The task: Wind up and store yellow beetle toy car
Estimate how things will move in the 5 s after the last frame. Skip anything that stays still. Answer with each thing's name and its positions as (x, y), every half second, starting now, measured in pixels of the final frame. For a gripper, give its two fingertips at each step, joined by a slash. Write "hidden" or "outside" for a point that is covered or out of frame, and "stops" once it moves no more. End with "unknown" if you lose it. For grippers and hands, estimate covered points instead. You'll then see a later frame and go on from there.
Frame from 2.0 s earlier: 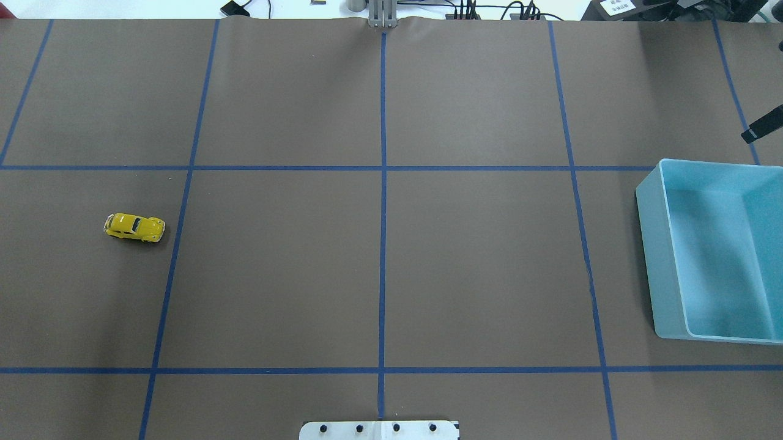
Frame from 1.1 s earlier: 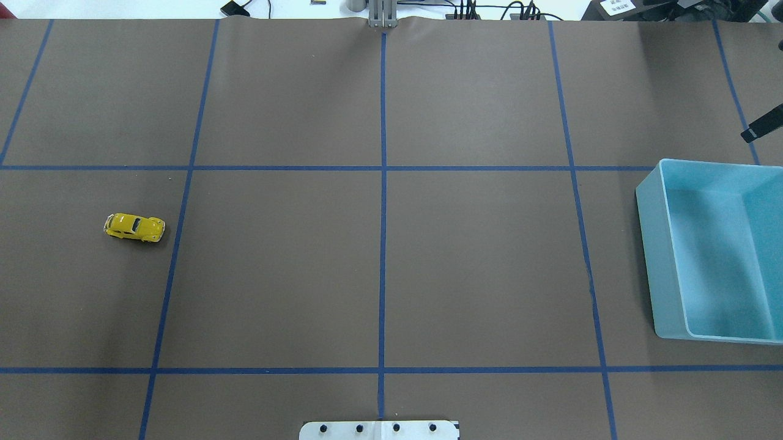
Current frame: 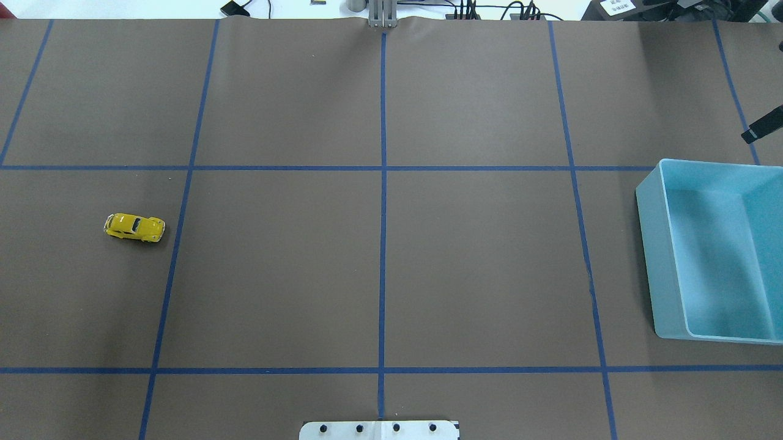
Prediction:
robot's left gripper: outside outside outside outside (2, 158)/(24, 196) (89, 193)/(99, 241) (125, 209)/(120, 258) (139, 208)/(129, 253) (140, 208)/(129, 251) (145, 206)/(134, 248) (150, 204)/(140, 245)

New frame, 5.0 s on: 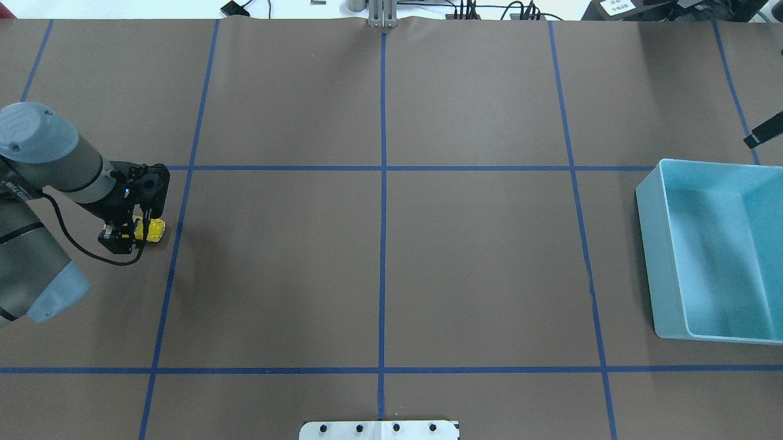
robot's left gripper: (150, 204)/(140, 245) (151, 204)/(141, 245) (151, 205)/(141, 245) (152, 210)/(142, 250) (153, 212)/(144, 252) (158, 218)/(152, 243) (157, 211)/(152, 233) (156, 212)/(151, 234) (159, 207)/(153, 229) (157, 210)/(152, 232) (157, 213)/(152, 234)

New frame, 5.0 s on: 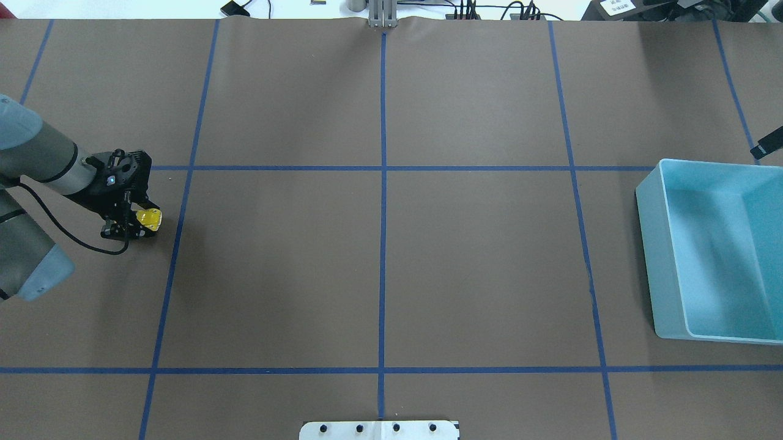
yellow beetle toy car: (133, 220) (132, 220) (127, 220) (118, 221) (109, 222) (100, 222) (83, 218) (73, 219) (68, 220) (58, 223) (48, 224)
robot's left gripper: (157, 213)/(152, 234) (157, 212)/(152, 234) (153, 213)/(148, 235) (145, 216)/(140, 238) (133, 214)/(128, 236) (125, 214)/(120, 236) (108, 209)/(103, 231) (97, 211)/(92, 232) (93, 212)/(87, 233) (83, 215)/(77, 237) (75, 215)/(68, 237)

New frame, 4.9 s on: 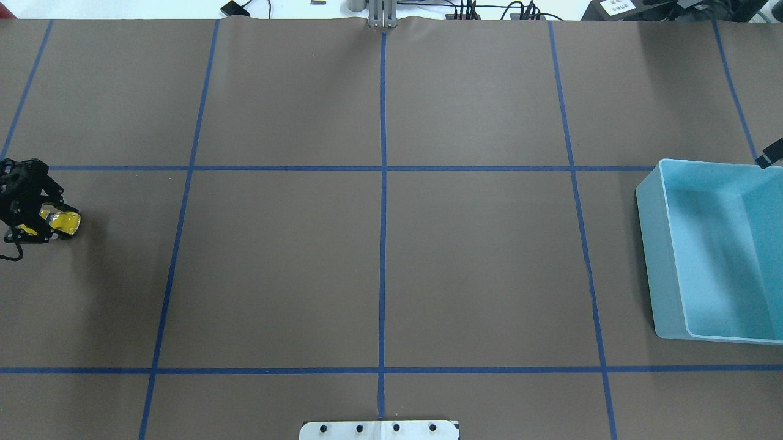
yellow beetle toy car: (50, 224) (42, 225) (37, 227) (95, 230) (185, 235) (271, 240) (306, 242) stops
robot's left gripper: (76, 215)/(69, 237) (67, 217)/(60, 239) (61, 218)/(53, 241) (59, 206)/(44, 246) (58, 205)/(43, 246) (67, 200)/(54, 241) (76, 191)/(68, 231) (80, 184)/(80, 223) (61, 173)/(75, 205) outside/(9, 174) outside
robot's right gripper: (761, 169)/outside (762, 171)/outside (762, 171)/outside (762, 171)/outside (762, 171)/outside (762, 171)/outside (761, 170)/outside (754, 161)/outside (712, 144)/(745, 121) (653, 132)/(684, 102) (574, 159)/(597, 121)

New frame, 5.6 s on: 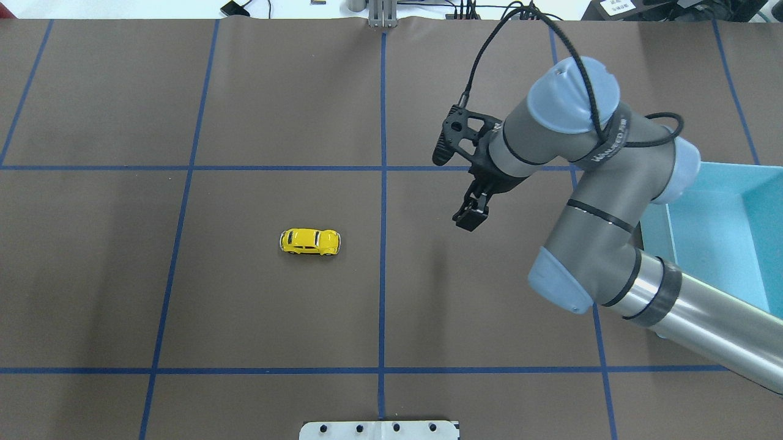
yellow beetle toy car: (311, 242) (311, 242) (311, 242) (311, 242) (311, 242) (311, 242) (303, 247) (365, 231) (486, 195) (678, 203) (753, 240)
robot's right gripper: (459, 219)/(473, 176) (361, 245)/(374, 201) (311, 262)/(323, 218) (312, 264)/(322, 221) (301, 266)/(311, 222) (301, 266)/(310, 227) (293, 256)/(299, 235) (328, 239)/(334, 218) (471, 202)/(476, 180) (674, 211)/(674, 187) (778, 266)/(771, 243)

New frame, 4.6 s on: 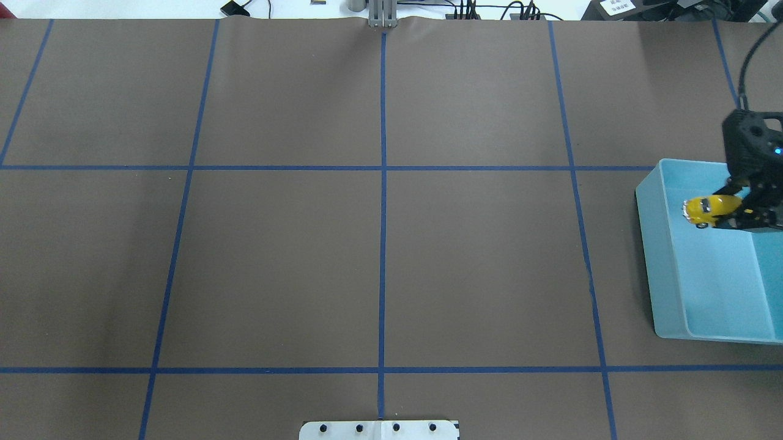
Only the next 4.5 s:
yellow beetle toy car: (718, 211) (762, 248) (742, 252) (718, 252) (711, 255) stops
robot's right gripper: (711, 225)/(709, 201) (777, 267)/(771, 244) (743, 262)/(738, 240) (720, 266)/(715, 246) (714, 269)/(709, 249) (717, 273)/(707, 233) (736, 244)/(733, 201) outside outside outside

